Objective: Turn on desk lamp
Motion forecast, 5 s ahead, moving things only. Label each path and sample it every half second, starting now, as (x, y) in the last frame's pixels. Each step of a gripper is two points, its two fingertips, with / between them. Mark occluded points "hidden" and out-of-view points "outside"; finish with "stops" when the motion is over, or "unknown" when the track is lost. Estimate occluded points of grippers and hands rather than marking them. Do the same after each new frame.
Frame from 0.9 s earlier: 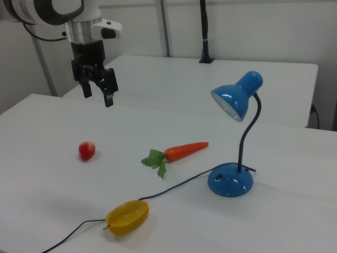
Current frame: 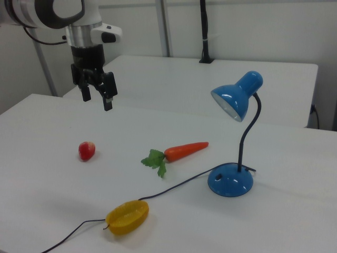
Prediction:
gripper: (112, 110)/(93, 102) (109, 112)/(96, 106) (102, 114)/(102, 114) (135, 127)/(135, 127) (174, 141)/(174, 140) (205, 160)/(205, 160) (219, 167)/(219, 166) (224, 171)/(224, 171) (227, 171)/(227, 171) (227, 173)/(227, 173) (227, 174)/(227, 174)

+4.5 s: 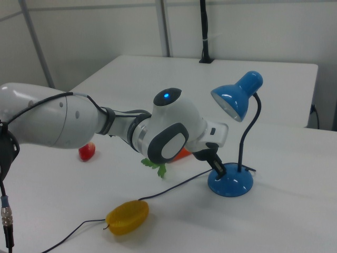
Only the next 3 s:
gripper: (227, 173)/(227, 173) (227, 174)/(227, 174) (226, 175)/(226, 175) (229, 173)/(229, 173) (229, 170)/(229, 170) (184, 149)/(184, 149) (128, 139)/(124, 137)

